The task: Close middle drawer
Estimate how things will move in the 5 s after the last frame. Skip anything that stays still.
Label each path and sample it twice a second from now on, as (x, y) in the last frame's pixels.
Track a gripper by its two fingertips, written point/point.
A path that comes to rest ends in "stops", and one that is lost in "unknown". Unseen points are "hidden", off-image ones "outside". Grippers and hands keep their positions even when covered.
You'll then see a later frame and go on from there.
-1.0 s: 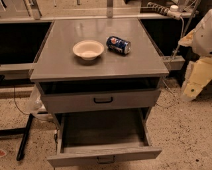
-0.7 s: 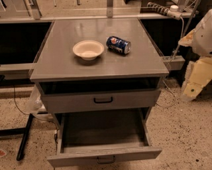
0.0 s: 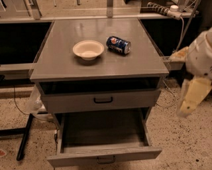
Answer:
gray drawer with black handle: (104, 139) (104, 139) (104, 139) (104, 139) (104, 139) (104, 139) (104, 137) (103, 135) (103, 133) (103, 131) (103, 124)
robot gripper: (170, 58)/(180, 115) (159, 97)/(164, 132) (151, 129)/(152, 139) (149, 133)/(151, 137) (146, 139)/(147, 142) (140, 153)/(141, 157) (137, 157)/(138, 160) (135, 155)/(136, 158) (134, 153)/(134, 157) (134, 153)/(134, 157) (133, 138)/(130, 155)

